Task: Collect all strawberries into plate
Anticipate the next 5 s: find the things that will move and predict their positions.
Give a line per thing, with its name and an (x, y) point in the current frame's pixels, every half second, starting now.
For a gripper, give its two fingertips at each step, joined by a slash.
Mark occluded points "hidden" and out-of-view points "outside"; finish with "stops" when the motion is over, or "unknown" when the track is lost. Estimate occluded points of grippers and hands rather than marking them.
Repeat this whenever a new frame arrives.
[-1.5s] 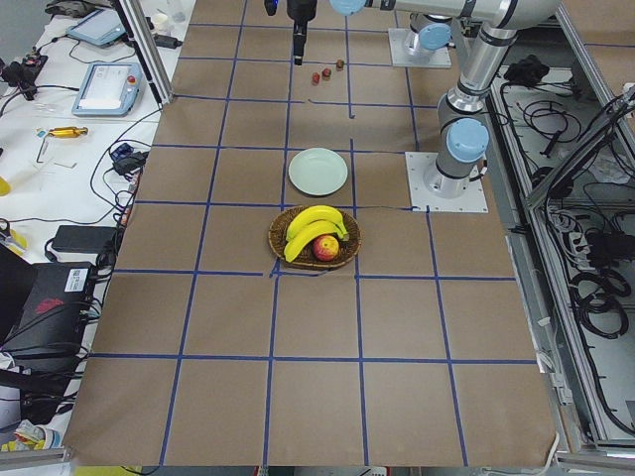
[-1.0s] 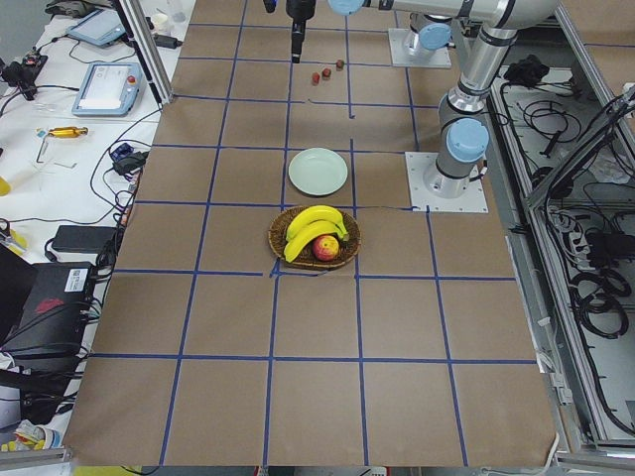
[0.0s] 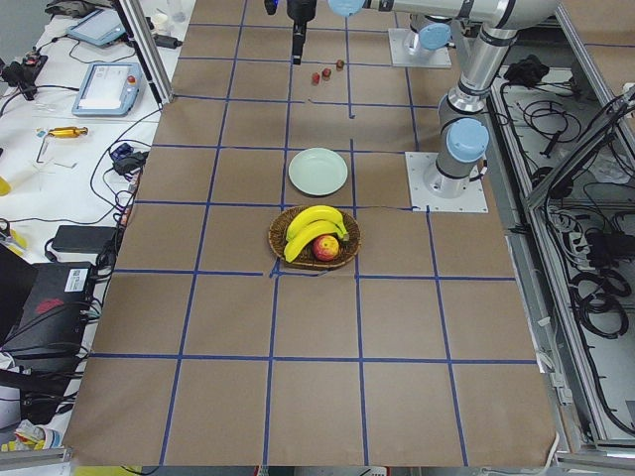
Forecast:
small red strawberry: (340, 64) (340, 64) (340, 64) (340, 64) (340, 64) (340, 64) (326, 57) (317, 65) (315, 92) (313, 103) (313, 107)
robot's right gripper: outside outside (314, 15)/(317, 1) (330, 52)/(332, 39) (338, 70)/(339, 56) (339, 70)/(339, 60) (330, 64)/(330, 59) (312, 66)/(314, 62) (311, 99)/(313, 95) (309, 108)/(313, 100) (305, 82)/(311, 69)

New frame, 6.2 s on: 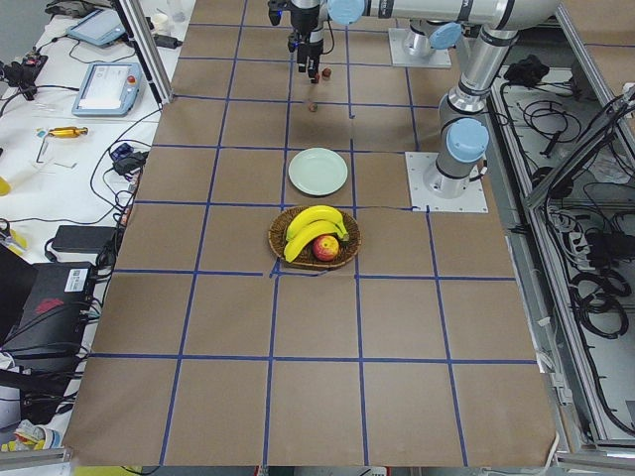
small red strawberry: (316, 78) (308, 76) (315, 91) (323, 108) (328, 118) stops
small red strawberry: (326, 73) (326, 73) hidden hidden hidden hidden (326, 73) (326, 73) (322, 72) (314, 87) (310, 112)
robot's right gripper: (314, 84)/(317, 74) (308, 80)/(310, 75) (309, 92)/(311, 88) (326, 116)/(328, 112) (325, 119)/(329, 111) (316, 88)/(322, 75) (326, 79)/(328, 65) (328, 80)/(329, 70) (326, 78)/(327, 73) (308, 83)/(311, 79) (310, 118)/(312, 114)

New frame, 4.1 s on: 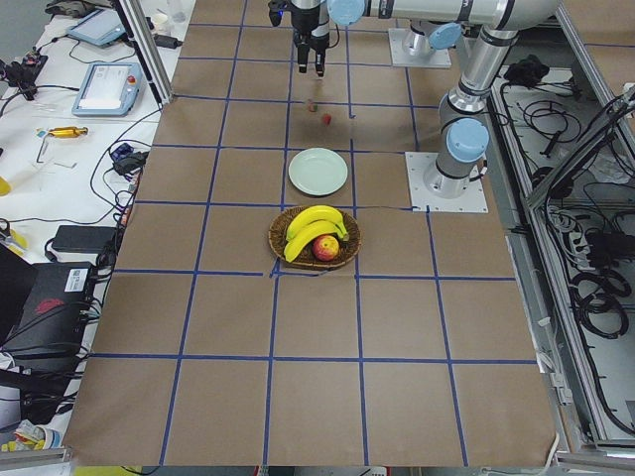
small red strawberry: (320, 71) (311, 94) (311, 119) (309, 126) (307, 132) (305, 138) stops
robot's left gripper: (303, 74)/(305, 55) (303, 73)/(305, 55) (303, 73)/(305, 55) (303, 73)/(305, 54) (303, 73)/(306, 54) (304, 73)/(306, 55) (303, 74)/(305, 56) (303, 88)/(305, 70) (305, 126)/(306, 108) (307, 140)/(307, 124) (305, 145)/(306, 133)
robot's right gripper: (321, 77)/(323, 72) (307, 93)/(310, 89) (312, 124)/(314, 119) (309, 114)/(313, 104) (311, 46)/(313, 33) outside outside stops

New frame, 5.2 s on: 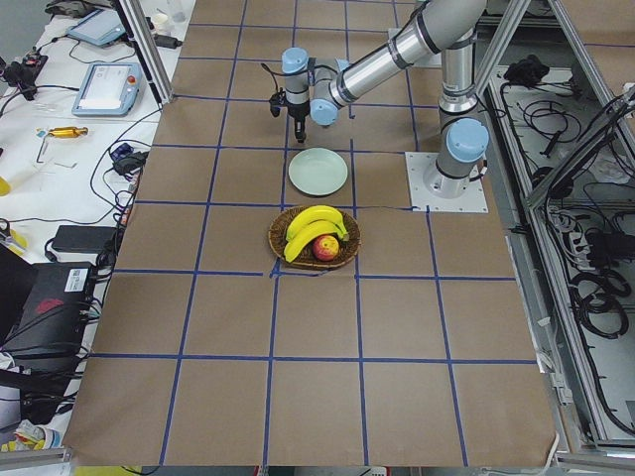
small red strawberry: hidden hidden (326, 119) (326, 119) (326, 119) (324, 118) (320, 120) (326, 143) (332, 166) (337, 173) (339, 173)
small red strawberry: (301, 137) (312, 152) (321, 162) (326, 163) (330, 165) stops
robot's left gripper: (301, 143)/(302, 136) (306, 149)/(307, 142) (319, 162)/(320, 151) (317, 133)/(316, 116) (327, 124)/(325, 110) (327, 124)/(326, 118) (313, 119)/(313, 113) (313, 149)/(314, 143) (318, 172)/(319, 158) (306, 130)/(303, 113) (315, 114)/(309, 99)

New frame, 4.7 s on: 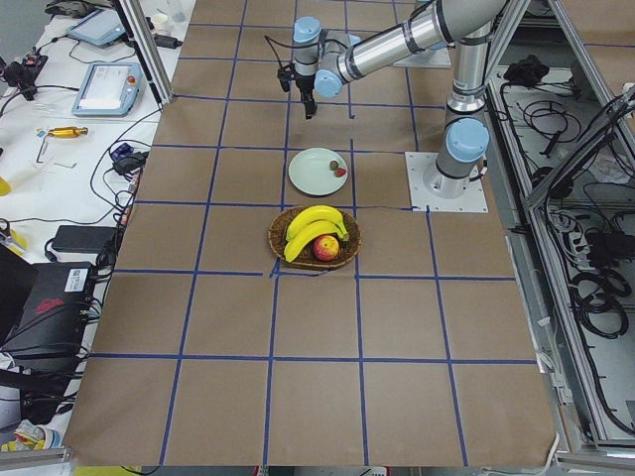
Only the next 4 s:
small red strawberry: (313, 107) (311, 107) (309, 107) (309, 117) (309, 136) (309, 155) (309, 166) stops
robot's left gripper: (309, 119)/(304, 102) (317, 115)/(312, 101) (313, 110)/(311, 104) (303, 126)/(303, 120) (317, 162)/(318, 156) (310, 156)/(310, 140) (298, 95)/(300, 77) (298, 78)/(300, 60) (295, 75)/(296, 56)

